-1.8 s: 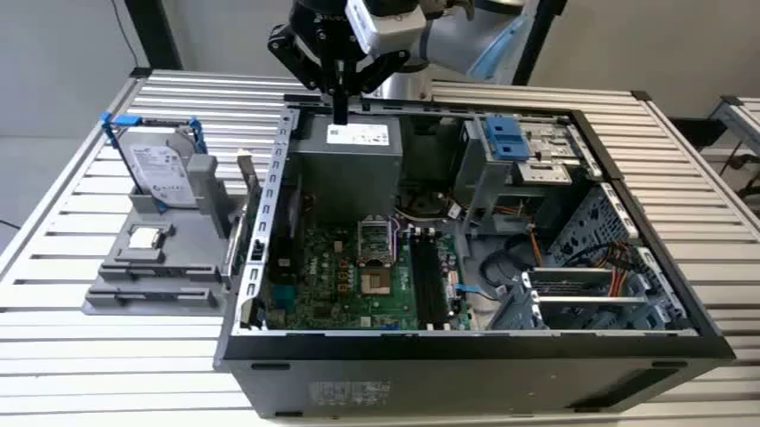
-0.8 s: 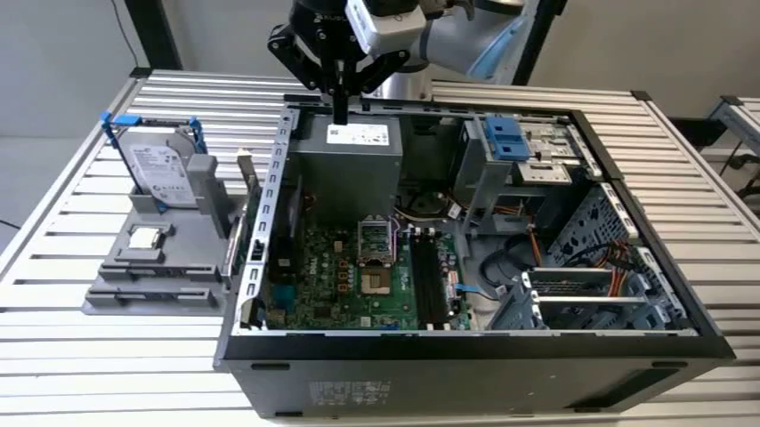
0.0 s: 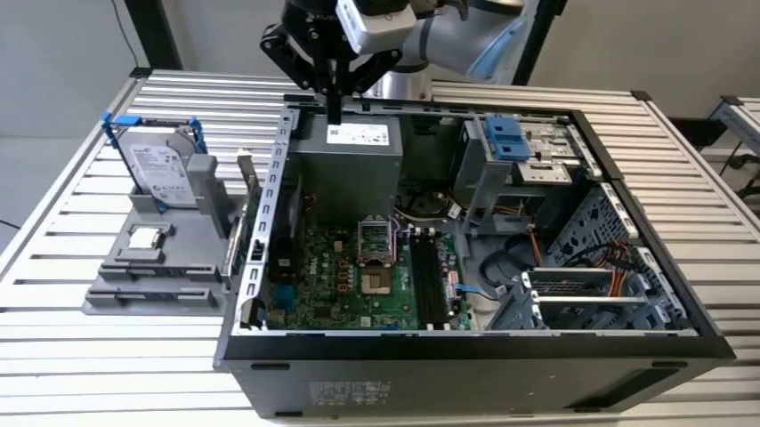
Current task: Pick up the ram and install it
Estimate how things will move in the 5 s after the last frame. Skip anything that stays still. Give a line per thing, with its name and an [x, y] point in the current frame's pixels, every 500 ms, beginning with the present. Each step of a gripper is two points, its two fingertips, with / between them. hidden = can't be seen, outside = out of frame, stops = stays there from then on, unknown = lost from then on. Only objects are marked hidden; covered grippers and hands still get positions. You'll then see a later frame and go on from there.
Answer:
gripper: [334, 118]/[334, 118] [319, 118]/[319, 118] [308, 117]/[308, 117] [300, 117]/[300, 117] [292, 117]/[292, 117] [283, 116]/[283, 116] [275, 116]/[275, 116] [264, 116]/[264, 116] [251, 115]/[251, 115] [237, 115]/[237, 115] [221, 114]/[221, 114]

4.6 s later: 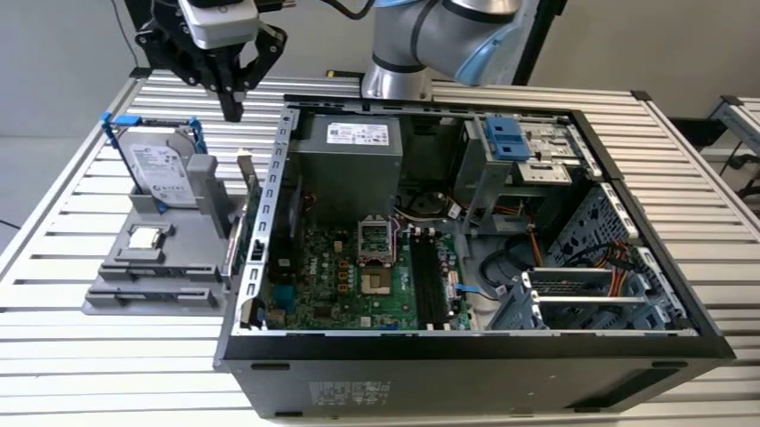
gripper: [234, 115]/[234, 115] [218, 114]/[218, 114] [198, 114]/[198, 114] [175, 113]/[175, 113] [152, 112]/[152, 112] [129, 112]/[129, 112] [118, 111]/[118, 111] [115, 116]/[115, 116] [107, 130]/[107, 130] [97, 146]/[97, 146] [87, 163]/[87, 163]

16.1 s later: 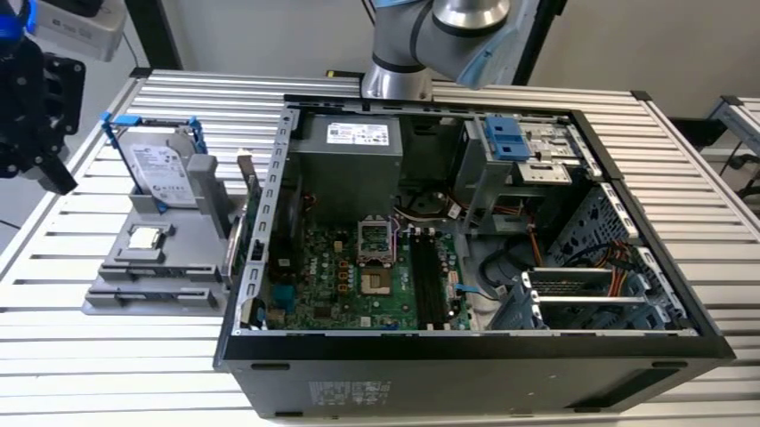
gripper: [60, 185]/[60, 185] [59, 185]/[59, 185] [59, 186]/[59, 186] [58, 186]/[58, 186] [58, 187]/[58, 187] [57, 187]/[57, 187] [57, 188]/[57, 188] [61, 181]/[61, 181] [64, 180]/[64, 180] [65, 180]/[65, 180] [77, 135]/[35, 210]

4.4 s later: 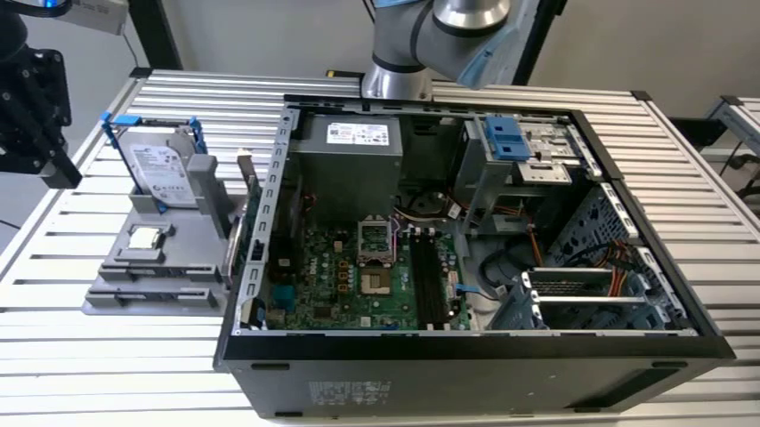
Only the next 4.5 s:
gripper: [65, 180]/[65, 180] [72, 154]/[48, 198] [77, 135]/[35, 210] [77, 135]/[35, 210] [84, 141]/[38, 215] [91, 149]/[47, 222] [97, 156]/[55, 229] [103, 163]/[62, 236] [107, 170]/[68, 242] [111, 176]/[73, 248]

